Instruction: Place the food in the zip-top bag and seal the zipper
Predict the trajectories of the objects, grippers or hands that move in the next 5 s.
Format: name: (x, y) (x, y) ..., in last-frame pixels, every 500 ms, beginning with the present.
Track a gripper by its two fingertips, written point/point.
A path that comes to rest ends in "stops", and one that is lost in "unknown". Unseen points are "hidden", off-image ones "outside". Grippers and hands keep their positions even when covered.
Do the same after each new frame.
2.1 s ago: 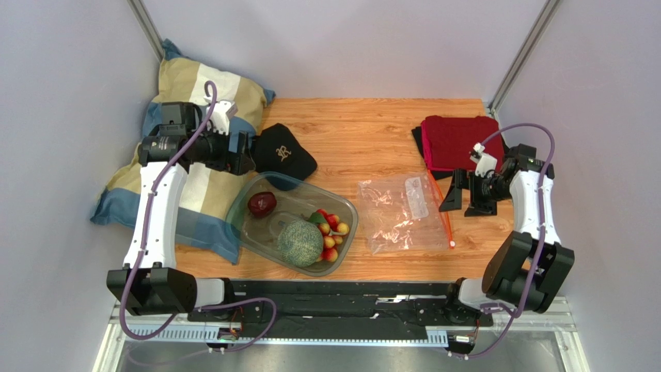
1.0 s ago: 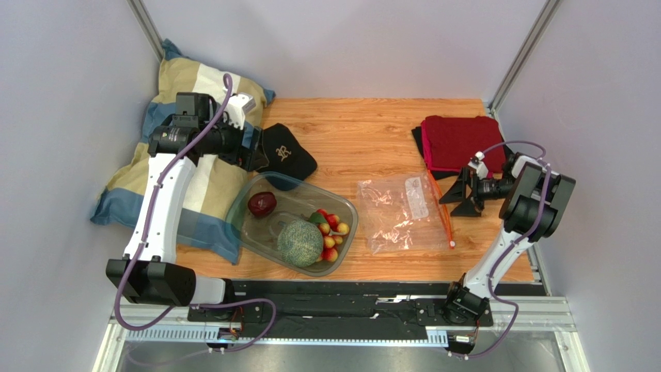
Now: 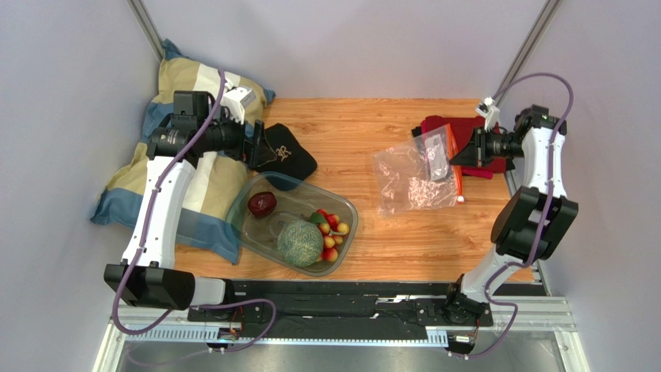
clear zip-top bag with orange zipper: (418, 172) (400, 171) (385, 178) (381, 168) (379, 169) (380, 179) (388, 185) (376, 196) (379, 208) (388, 210) (388, 212)
green netted melon: (301, 243) (301, 243) (301, 243) (301, 243) (301, 243) (301, 243) (301, 243) (301, 243) (301, 243) (298, 242) (280, 233)
robot's left gripper: (255, 146)/(276, 156) (299, 144)/(317, 153) (339, 159)/(361, 160) (354, 148)/(377, 146) (368, 153)/(378, 152) (375, 163)/(375, 163) (379, 164)/(379, 164) (345, 179)/(345, 179) (326, 184)/(338, 202) (324, 231)/(321, 259) (289, 206)/(289, 220)
robot's right gripper: (450, 162)/(450, 162) (408, 180)/(408, 180) (388, 174)/(388, 174) (379, 164)/(379, 164) (375, 164)/(375, 164) (386, 163)/(413, 151) (385, 173)/(391, 170) (400, 203)/(400, 203) (395, 209)/(395, 209) stops

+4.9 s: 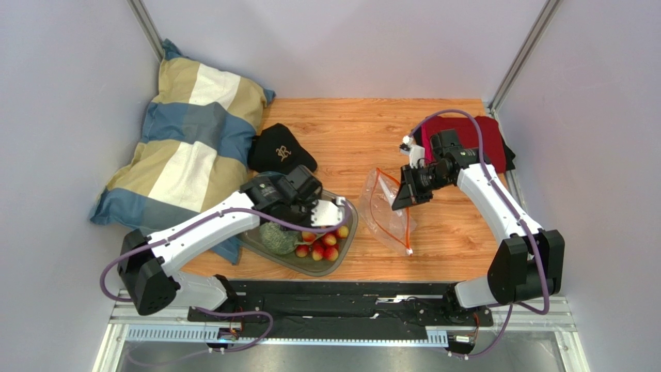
clear zip-top bag with orange zipper: (388, 212) (389, 212) (390, 212) (391, 211) (389, 207) (381, 198) (375, 196) (376, 200) (381, 208) stops
green netted melon: (280, 233) (279, 236) (279, 236) (280, 235) (284, 231) (298, 196) (346, 170) (392, 183) (377, 215) (359, 210) (357, 208)
robot's left gripper: (297, 210)/(297, 225) (298, 201)/(297, 227) (327, 236)/(325, 249) (319, 237)/(317, 248) (312, 238)/(312, 238) (305, 188)/(305, 188) (343, 148)/(343, 148) (400, 157)/(400, 157) (360, 166)/(360, 166) (359, 159)/(359, 159) (340, 169)/(340, 169)
robot's right gripper: (393, 208)/(393, 208) (394, 208)/(394, 208) (395, 208)/(395, 208) (396, 208)/(396, 208) (396, 207)/(396, 207) (387, 197)/(387, 197) (378, 195)/(378, 195) (375, 195)/(375, 195) (373, 206)/(373, 206) (377, 208)/(377, 208) (381, 205)/(385, 209)

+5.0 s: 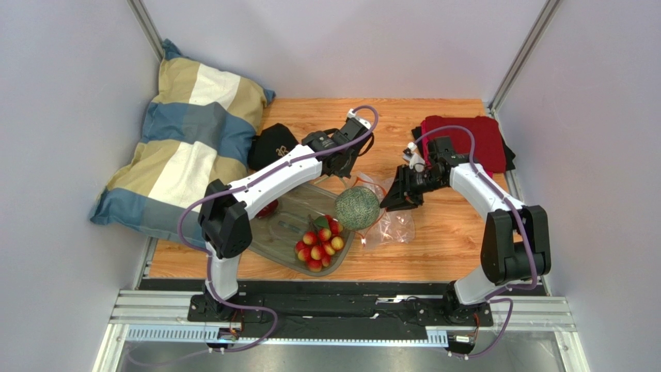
clear zip-top bag with orange zipper: (384, 211) (383, 209) (378, 210) (383, 211) (385, 207) (383, 197) stops
green netted melon: (357, 208) (361, 201) (362, 194) (380, 208) (389, 211) (382, 204) (381, 208) stops
robot's left gripper: (339, 169)/(339, 169) (340, 160)/(340, 160) (345, 152)/(345, 152) (339, 163)/(357, 173) (345, 181)/(359, 186) (376, 175)/(376, 175) (339, 183)/(351, 194) (317, 221)/(323, 235) (307, 217)/(315, 221) (305, 222)/(315, 222) (316, 222)/(324, 220)
robot's right gripper: (381, 205)/(386, 208) (387, 203)/(387, 203) (382, 199)/(382, 199) (382, 193)/(382, 193) (384, 195)/(384, 195) (401, 197)/(401, 197) (402, 205)/(402, 205) stops

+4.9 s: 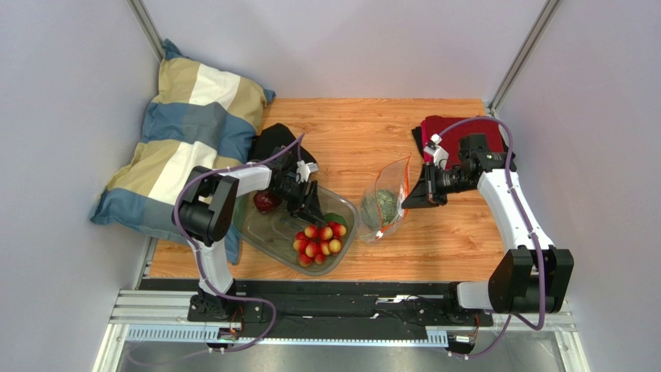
red and yellow lychee bunch: (319, 241) (319, 240) (316, 231) (319, 200) (358, 166) (397, 170) (390, 179) (376, 184) (379, 192) stops
robot's left gripper: (316, 222)/(324, 220) (319, 223)/(324, 222) (321, 216)/(321, 216) (318, 192)/(318, 192) (365, 149)/(365, 149) (406, 150)/(406, 150) (397, 155)/(397, 155) (385, 166)/(385, 166) (394, 180)/(394, 180) (376, 170)/(386, 179) (355, 169)/(369, 180)

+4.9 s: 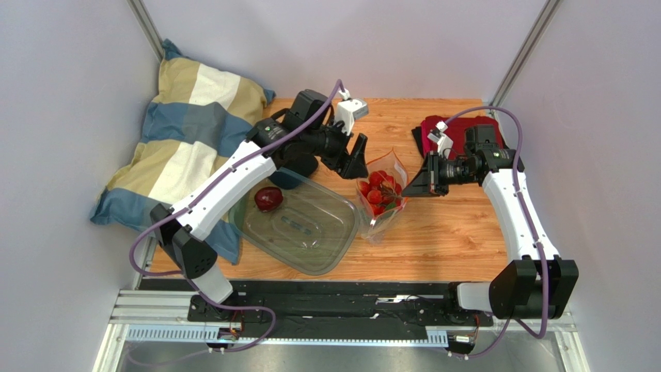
dark red apple: (268, 197) (268, 197) (268, 197) (268, 198) (270, 199) (293, 188) (374, 159) (390, 205) (383, 210) (382, 214) (382, 224)
robot's left gripper: (352, 162)/(368, 175) (370, 179)/(370, 179) (331, 167)/(345, 178) (269, 183)/(283, 199) (263, 188)/(274, 206) (278, 190)/(286, 201) (386, 148)/(391, 169) (379, 199)/(387, 215) (374, 201)/(384, 221) (382, 201)/(383, 203) (385, 213)/(389, 224)

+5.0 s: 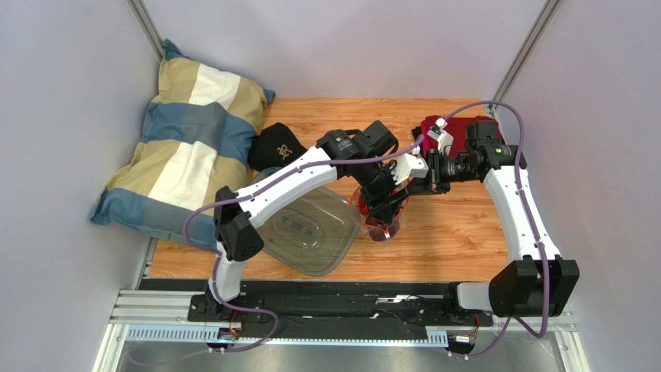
clear zip-top bag with orange zipper: (378, 200) (380, 204) (382, 200) (389, 190) (387, 186) (388, 186) (388, 187) (388, 188) stops
red and yellow lychee bunch: (378, 199) (379, 200) (382, 196) (384, 193) (381, 184) (380, 185) (381, 186) (381, 188) (380, 190) stops
dark red apple: (382, 225) (383, 226) (386, 219) (400, 203) (404, 189) (404, 190) (404, 192) (403, 194) (402, 196) stops
robot's left gripper: (385, 207)/(390, 223) (365, 206)/(357, 231) (379, 237)/(379, 237) (395, 198)/(395, 198) (397, 180)/(397, 180) (400, 184)/(400, 184) (401, 186)/(401, 186) (398, 180)/(400, 185) (404, 175)/(402, 188) (416, 183)/(413, 195) (414, 187)/(413, 193)
robot's right gripper: (404, 192)/(404, 192) (403, 194)/(403, 194) (403, 193)/(403, 193) (405, 168)/(418, 163) (422, 208)/(436, 191) (418, 194)/(428, 178) (407, 190)/(412, 180) (410, 187)/(410, 186) (410, 189)/(410, 188) (406, 192)/(406, 192) (406, 193)/(406, 192)

